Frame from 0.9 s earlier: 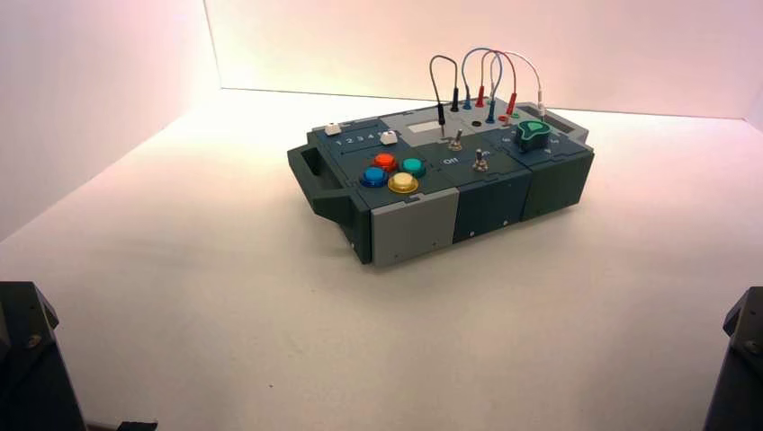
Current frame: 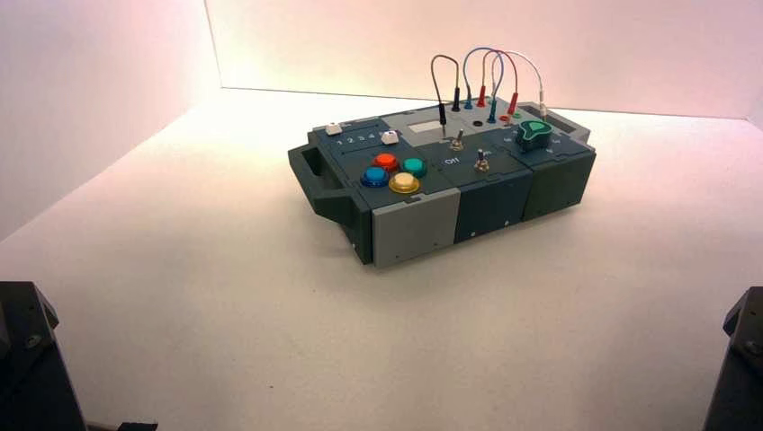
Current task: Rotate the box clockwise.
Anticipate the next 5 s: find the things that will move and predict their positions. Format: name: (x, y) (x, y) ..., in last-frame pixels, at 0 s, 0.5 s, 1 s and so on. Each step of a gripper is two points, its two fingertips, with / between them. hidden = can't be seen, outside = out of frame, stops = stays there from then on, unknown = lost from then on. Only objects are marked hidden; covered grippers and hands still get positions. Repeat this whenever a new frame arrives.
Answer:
robot's left gripper: outside (162, 17)/(163, 17) (208, 72)/(208, 72) (261, 128)/(261, 128) (279, 145)/(279, 145) (314, 181)/(314, 181) (326, 204)/(326, 204) (332, 219)/(332, 219) (337, 218)/(337, 218) (339, 215)/(339, 215) (320, 189)/(320, 189)
robot's right gripper: outside outside outside (571, 15)/(572, 15) (550, 31)/(551, 31) (536, 56)/(537, 56) (526, 75)/(526, 75) (509, 83)/(509, 83) (508, 101)/(508, 101) (517, 110)/(517, 110) (531, 114)/(531, 114)

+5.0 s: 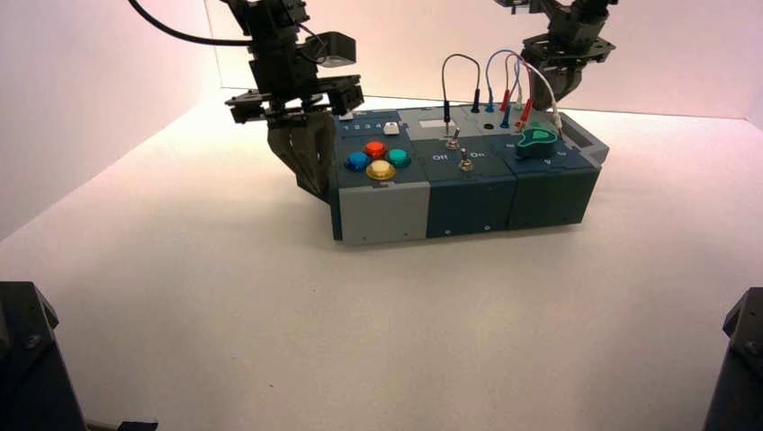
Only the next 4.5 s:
control box with buttons and wires: (451, 169) (465, 157) (478, 152) (478, 152) (479, 152) (480, 154) (477, 158) stops
robot's left gripper: (320, 189)/(320, 189) (335, 161)/(336, 161) (347, 161)/(347, 161) (347, 160)/(347, 160) (347, 160)/(347, 160) (349, 155)/(349, 155) (343, 143)/(343, 143) (350, 127)/(350, 127) (348, 112)/(348, 112) (339, 45)/(339, 45)
robot's right gripper: (531, 114)/(531, 114) (541, 113)/(542, 113) (544, 112)/(545, 112) (597, 70)/(597, 70) (586, 103)/(586, 103) (592, 119)/(593, 119) (601, 146)/(601, 146) (611, 159)/(612, 159) (613, 140)/(613, 140) (621, 65)/(621, 65)

